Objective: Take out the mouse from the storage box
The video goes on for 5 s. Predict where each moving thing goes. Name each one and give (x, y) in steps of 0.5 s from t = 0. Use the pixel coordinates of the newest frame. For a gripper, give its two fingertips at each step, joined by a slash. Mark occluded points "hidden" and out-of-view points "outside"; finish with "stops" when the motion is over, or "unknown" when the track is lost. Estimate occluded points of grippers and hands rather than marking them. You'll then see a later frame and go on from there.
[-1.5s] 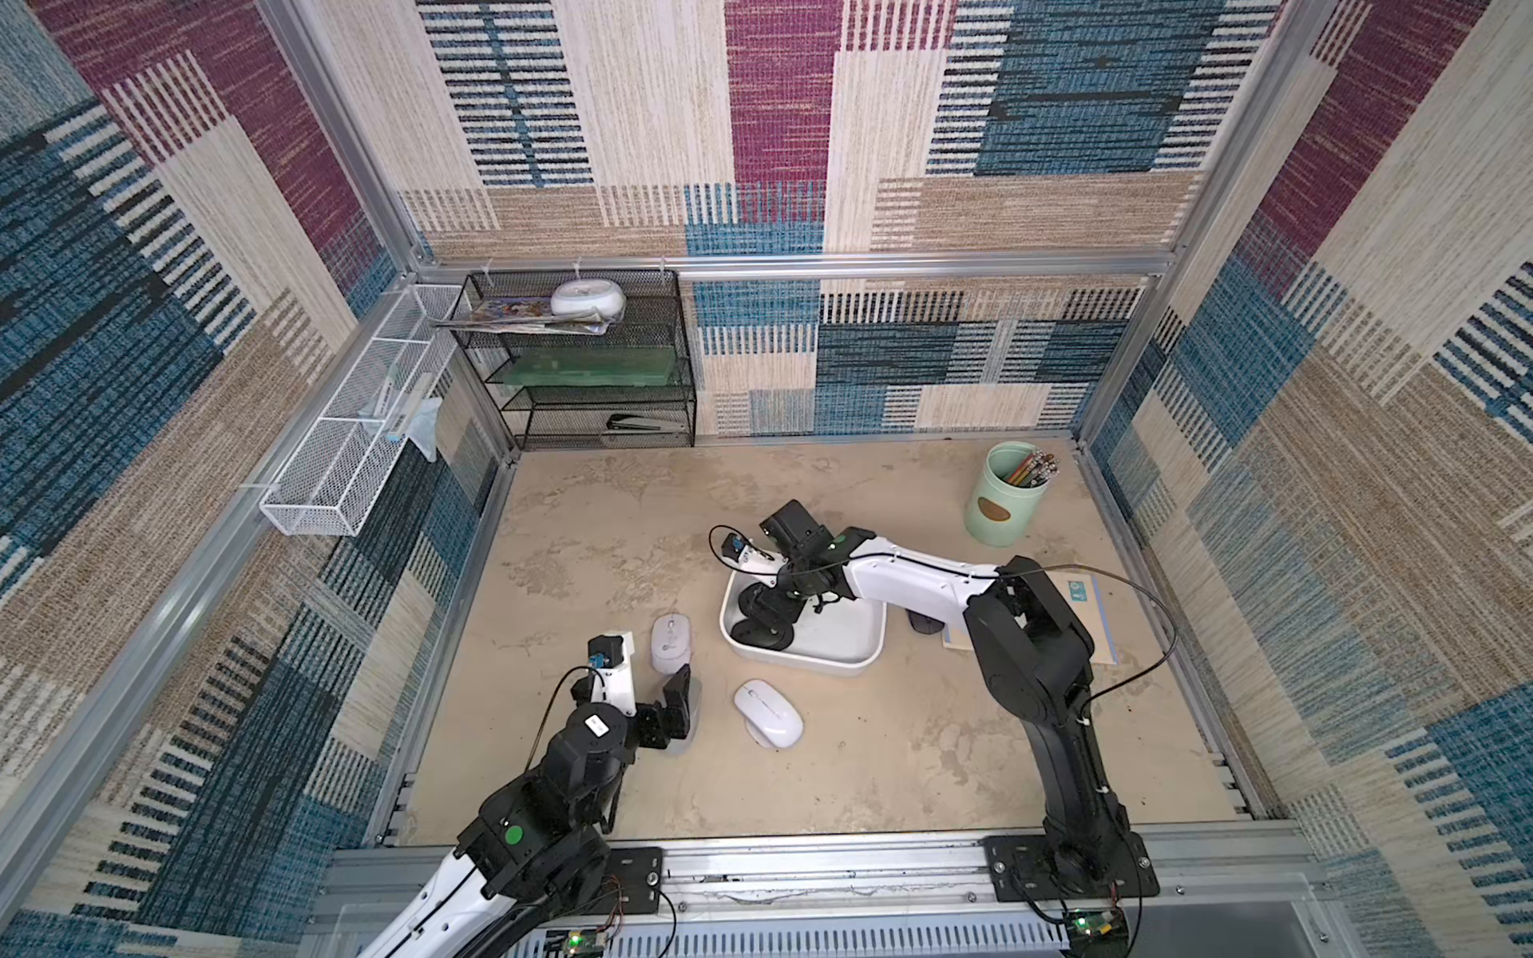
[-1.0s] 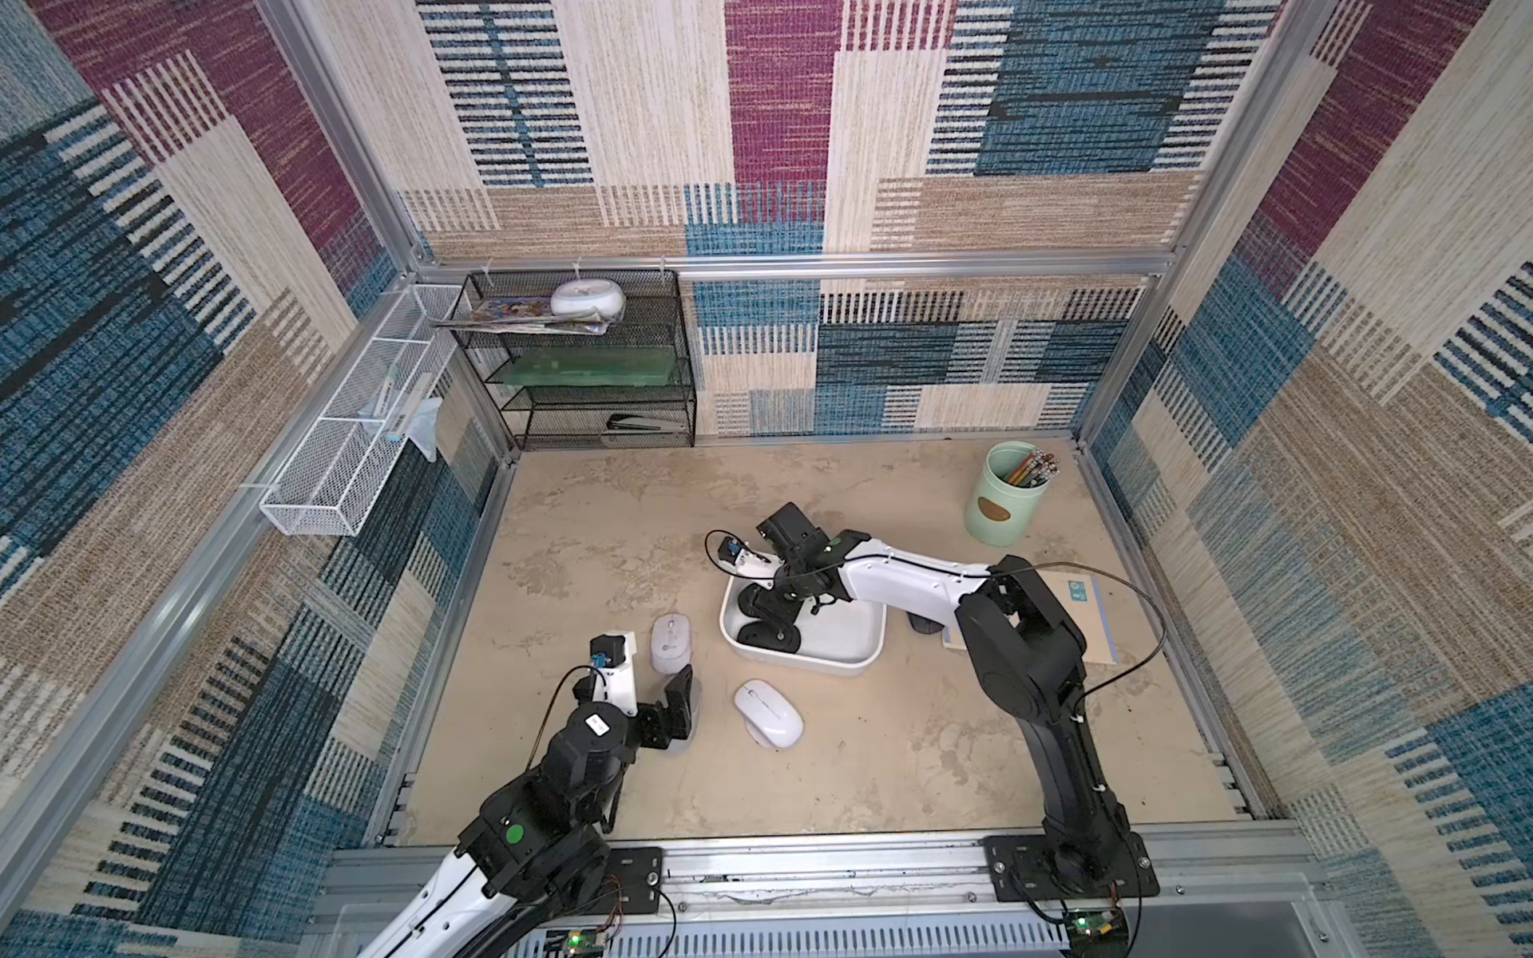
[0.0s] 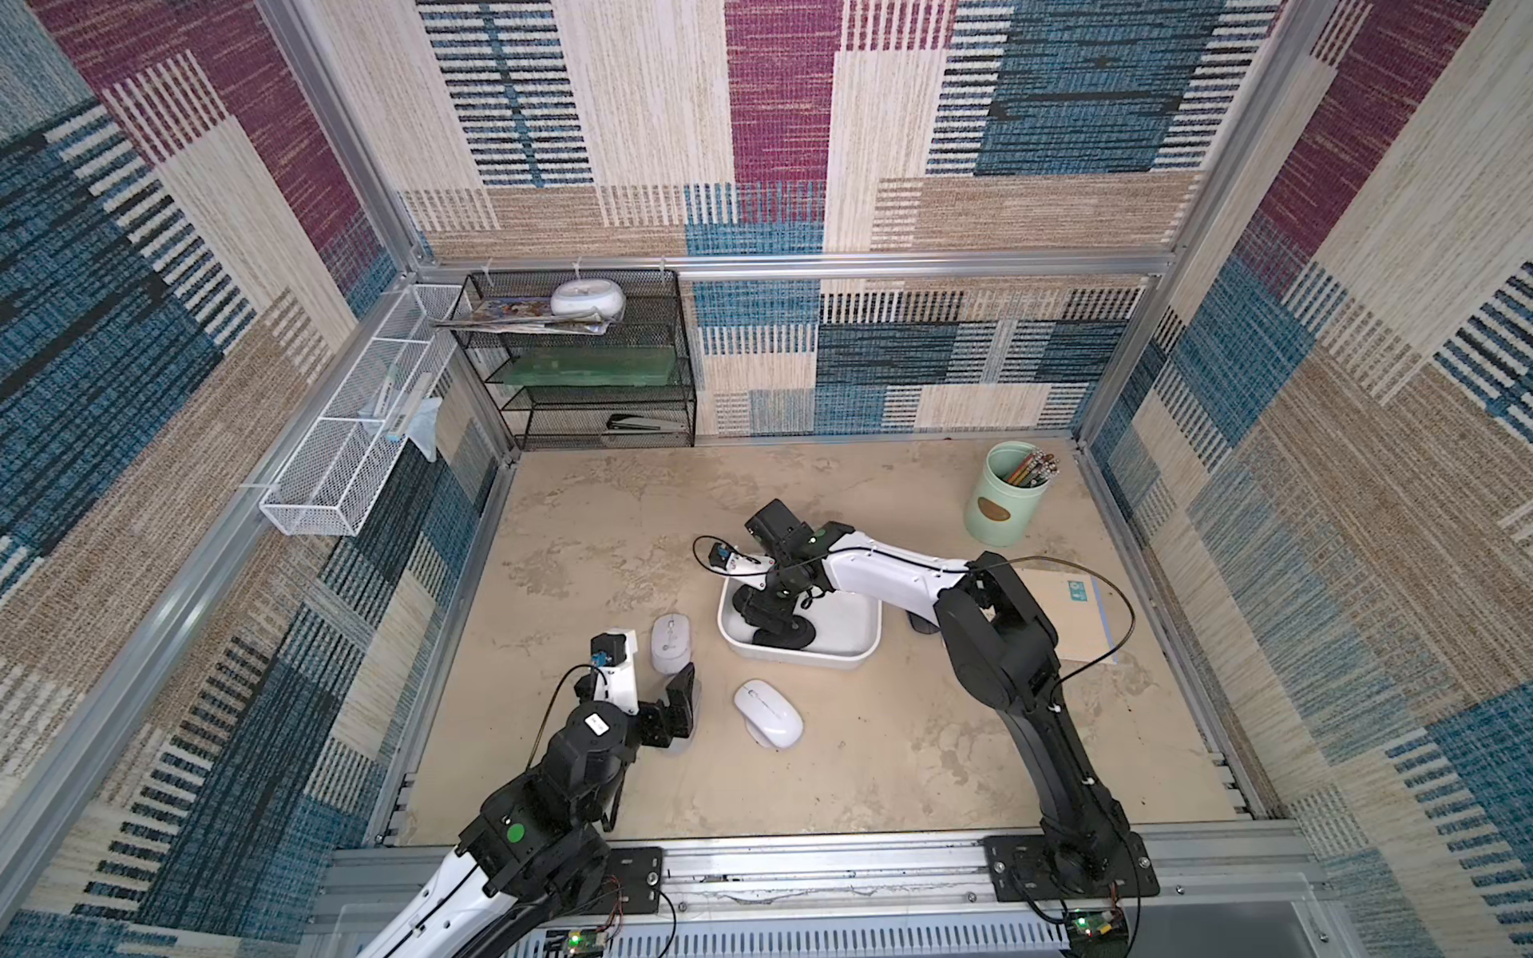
black mouse: (759, 606) (766, 602) (772, 597) (795, 587) (845, 615) (905, 666) (915, 687) (908, 691) stops
robot's left gripper: (629, 662)/(691, 667) (629, 662)/(692, 667) (629, 662)/(692, 667) (629, 662)/(692, 668) (629, 663)/(693, 668) (630, 663)/(695, 668) (631, 664)/(696, 669) (631, 664)/(696, 669) (633, 664)/(698, 669) (678, 644)/(741, 655) (765, 614)/(815, 639)
robot's right gripper: (750, 621)/(767, 579) (756, 599)/(765, 578) (767, 611)/(778, 588) (777, 596)/(786, 581) (823, 603)/(837, 589) (891, 660)/(910, 654) (918, 688)/(939, 686) (912, 691)/(948, 689) (886, 688)/(934, 684) (880, 671)/(933, 668) (883, 657)/(934, 654)

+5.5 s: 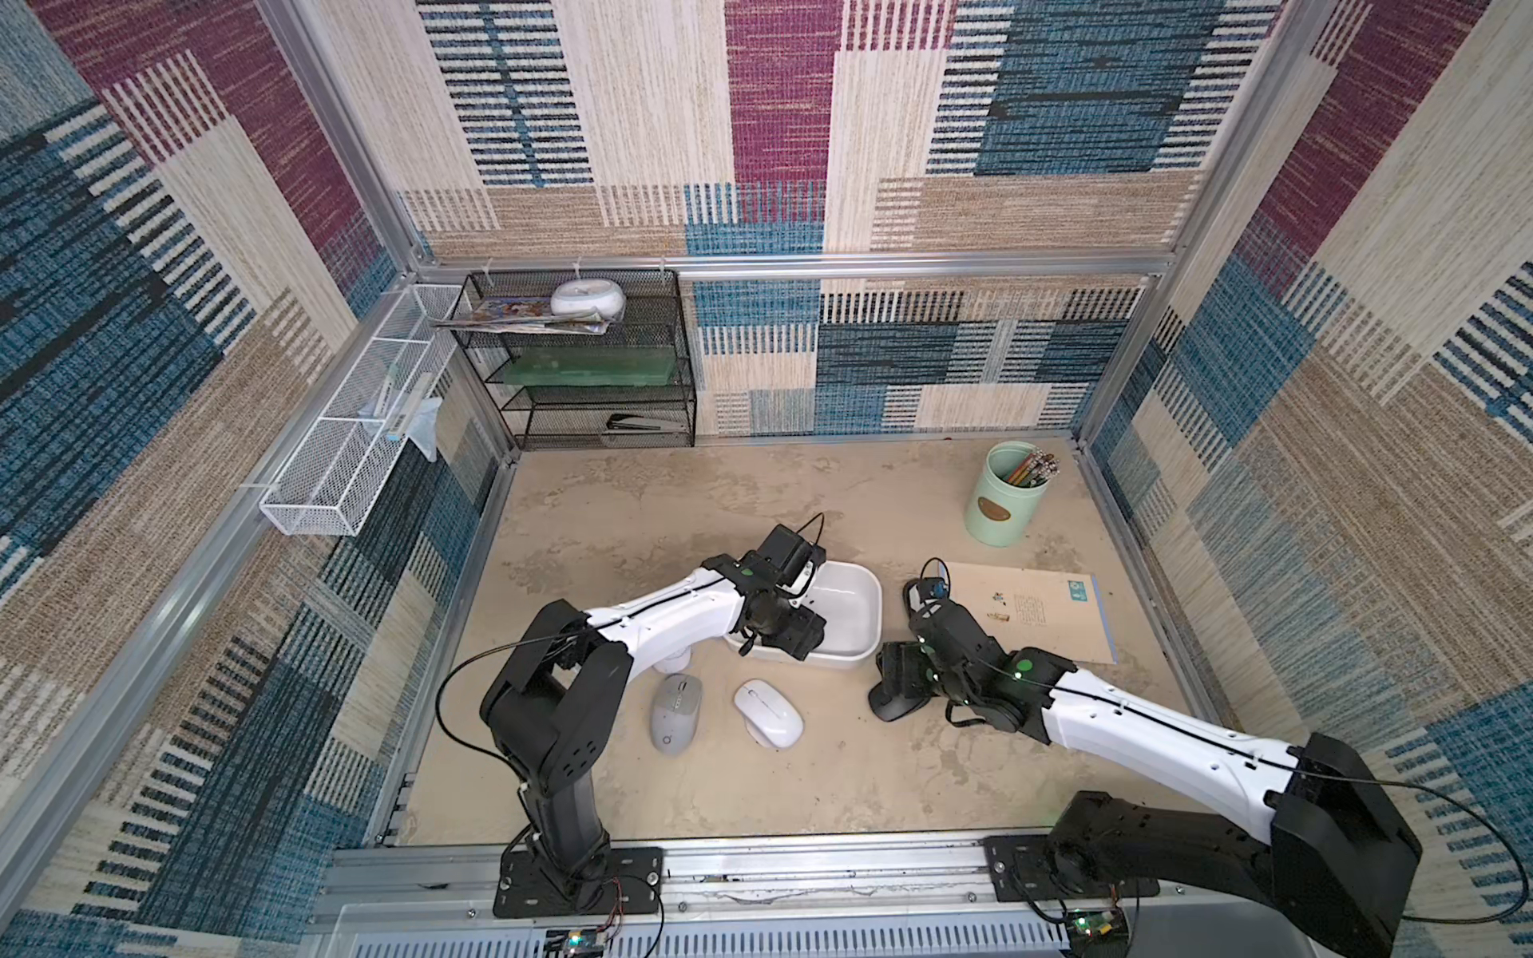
black mouse: (793, 632) (787, 630) (786, 628) (779, 627) (778, 625) (783, 643) (811, 700) (834, 745) stops
robot's left gripper: (775, 617)/(815, 642) (778, 606)/(810, 623) (763, 603)/(812, 625) (769, 615)/(808, 630) (772, 611)/(806, 621) (773, 589)/(810, 602) (811, 688)/(847, 712) (835, 721)/(869, 747) (821, 722)/(866, 756) (791, 652)/(845, 687) (695, 590)/(763, 604)
robot's right gripper: (878, 659)/(929, 656) (876, 657)/(927, 654) (875, 657)/(926, 654) (875, 656)/(927, 654) (878, 652)/(929, 651) (886, 648)/(939, 648) (908, 639)/(963, 644) (921, 640)/(976, 648) (922, 639)/(977, 647) (926, 630)/(983, 638) (936, 604)/(1002, 614)

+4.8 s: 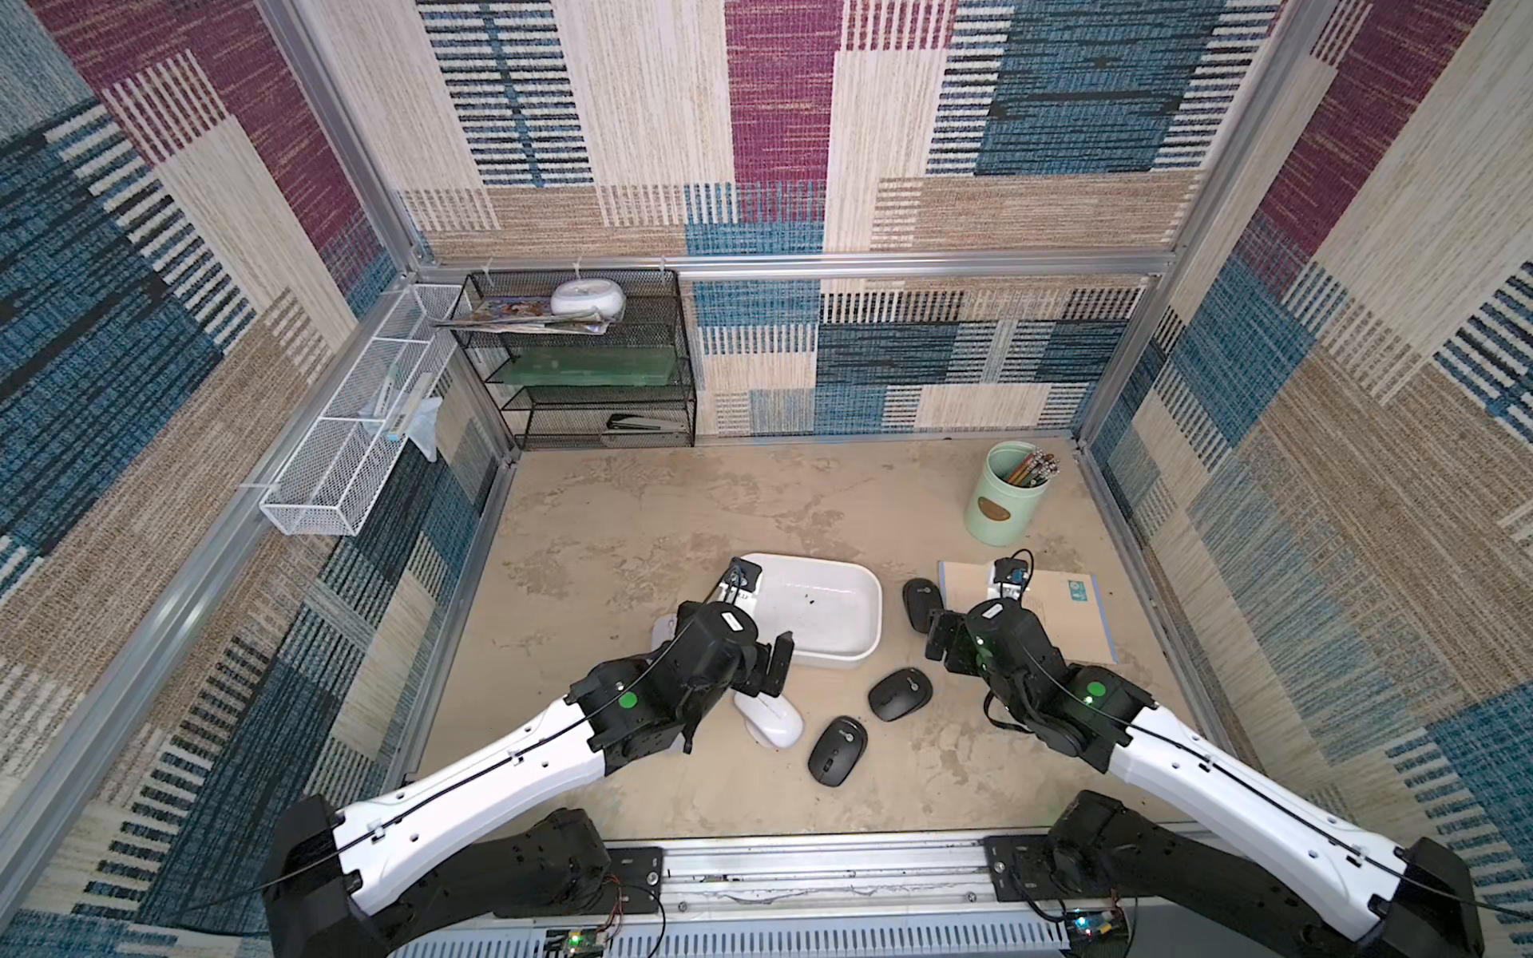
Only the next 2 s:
robot's left gripper: (723, 611)/(789, 636) (631, 556)/(701, 553) (564, 580)/(627, 574) stops
robot's right gripper: (932, 614)/(994, 624) (956, 575)/(1025, 586) (1007, 545)/(1078, 562) (1011, 570)/(1078, 582) (1003, 563)/(1066, 567)

